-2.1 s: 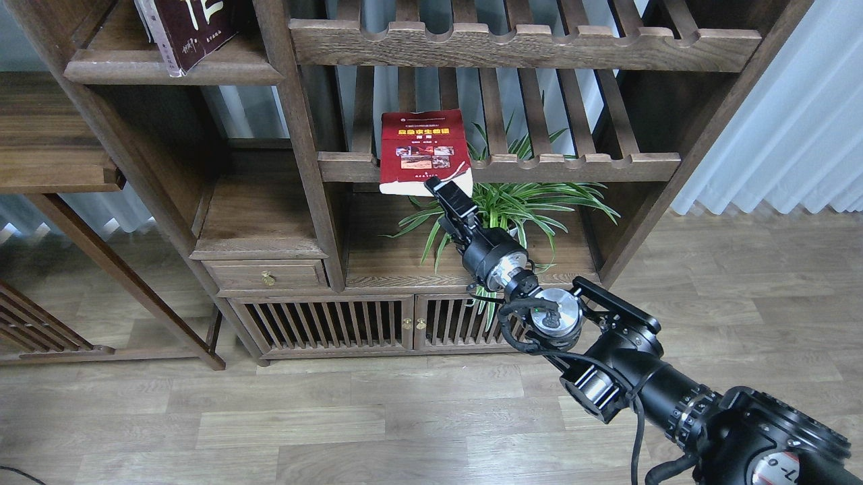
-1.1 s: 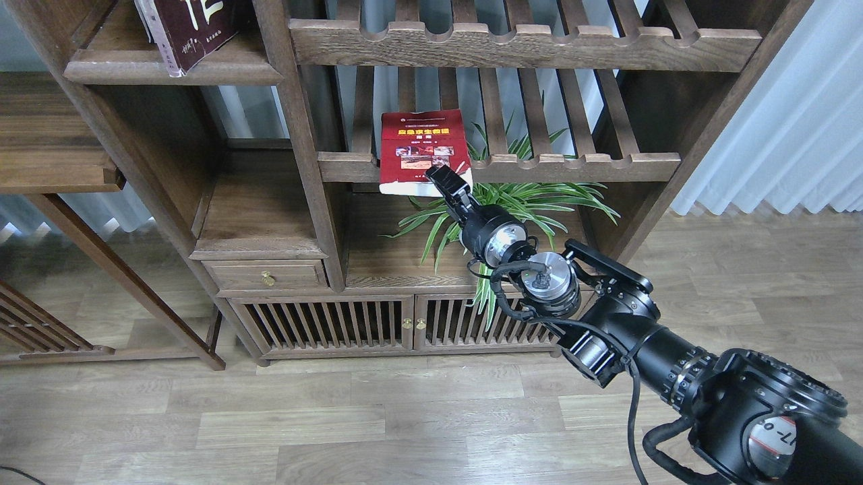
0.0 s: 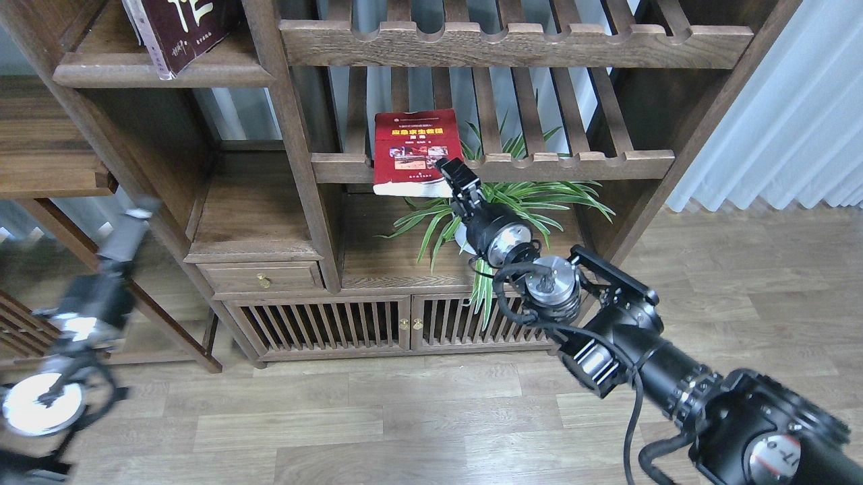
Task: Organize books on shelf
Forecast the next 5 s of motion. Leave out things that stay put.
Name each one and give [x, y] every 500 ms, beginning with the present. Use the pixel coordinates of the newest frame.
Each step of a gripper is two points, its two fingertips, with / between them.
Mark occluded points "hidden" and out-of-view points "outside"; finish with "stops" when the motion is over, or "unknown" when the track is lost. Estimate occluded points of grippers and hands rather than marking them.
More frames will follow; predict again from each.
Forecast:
robot's left gripper: [146, 194]/[210, 222] [252, 197]/[308, 221] [294, 160]/[344, 191] [333, 140]/[377, 178] [358, 190]/[392, 231] [350, 171]/[383, 212] [354, 167]/[385, 204] [365, 170]/[395, 210] [282, 226]/[303, 277] [177, 244]/[208, 292] [173, 224]/[206, 272]
robot's right gripper: [471, 172]/[425, 200] [490, 192]/[440, 214] [510, 211]/[458, 226] [521, 212]/[467, 226] [527, 209]/[473, 222] [528, 211]/[474, 224] [521, 209]/[467, 224] [503, 203]/[451, 222] [474, 191]/[429, 218] [473, 187]/[432, 216] [484, 174]/[444, 202]

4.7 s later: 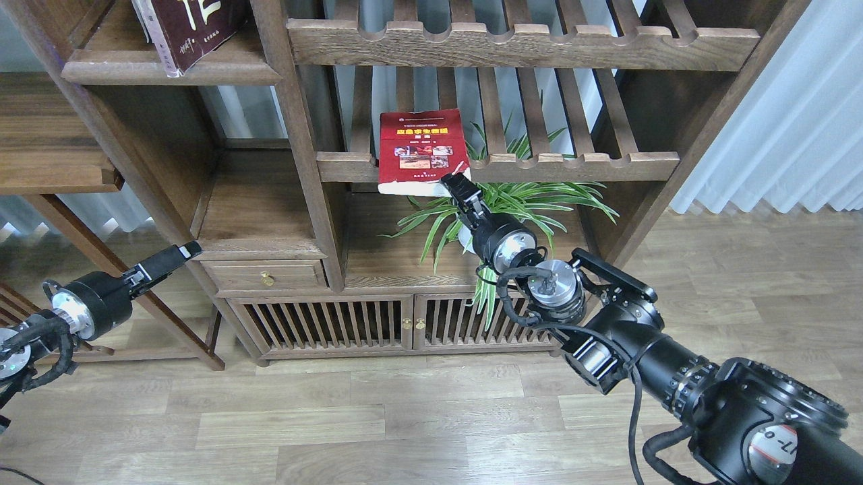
red paperback book: [425, 152] [425, 152] [424, 152] [419, 151] [386, 156] [360, 170] [356, 191] [364, 199] [367, 205] [365, 201] [354, 178]
robot's left gripper: [174, 235]/[206, 282] [171, 214]/[205, 262] [164, 201]/[200, 249] [156, 198]/[194, 247] [183, 187]/[227, 230] [262, 176]/[312, 203] [321, 185]/[368, 210] [323, 206]/[369, 229] [329, 215]/[373, 237] [346, 207]/[362, 213] [342, 185]/[345, 186]
robot's right gripper: [479, 183]/[439, 212] [485, 175]/[447, 201] [470, 183]/[452, 196] [452, 186]/[450, 188] [418, 163]/[416, 164] [389, 188]/[386, 189] [389, 203]/[386, 204] [392, 204]/[389, 205] [393, 204]/[390, 206] [393, 207]/[390, 208] [423, 206]/[371, 237]

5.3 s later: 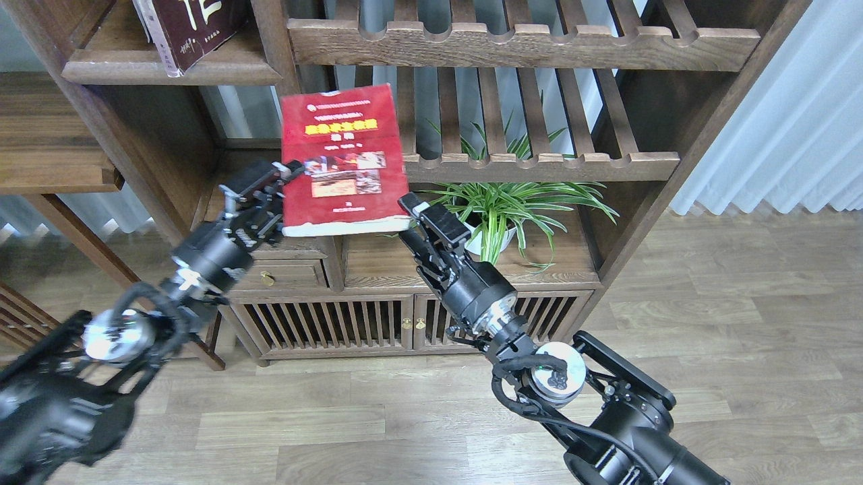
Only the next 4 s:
red paperback book: [344, 162] [228, 142] [97, 94] [31, 28] [100, 0] [164, 0] [192, 3] [200, 12] [186, 13]
dark maroon book: [191, 22] [191, 22] [183, 20] [161, 17] [153, 16] [140, 16] [138, 16] [133, 16] [128, 16]
robot's left gripper: [310, 163]/[314, 165] [181, 149]/[185, 153] [37, 73]/[42, 78] outside outside outside outside outside outside/[186, 12]
robot's right gripper: [434, 202]/[381, 232] [468, 200]/[414, 223] [480, 227]/[426, 250] [482, 239]/[429, 264] [483, 237]/[430, 263] [487, 235]/[433, 261] [486, 236]/[432, 262] [488, 240]/[433, 267] [492, 210]/[435, 237]

